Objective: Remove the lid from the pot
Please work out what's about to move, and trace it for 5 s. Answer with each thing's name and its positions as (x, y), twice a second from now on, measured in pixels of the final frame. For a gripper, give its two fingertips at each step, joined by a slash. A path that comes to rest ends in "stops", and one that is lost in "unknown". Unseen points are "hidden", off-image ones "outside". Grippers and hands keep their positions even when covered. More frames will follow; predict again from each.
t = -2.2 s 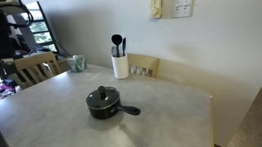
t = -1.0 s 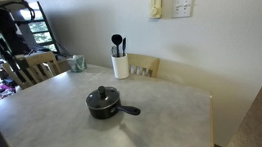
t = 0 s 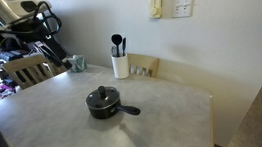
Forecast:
gripper: (70, 67)/(61, 66) (76, 68)/(63, 69) (93, 75)/(74, 77) (96, 78)/(77, 79) (96, 84)/(77, 84) (101, 88)/(83, 89) stops

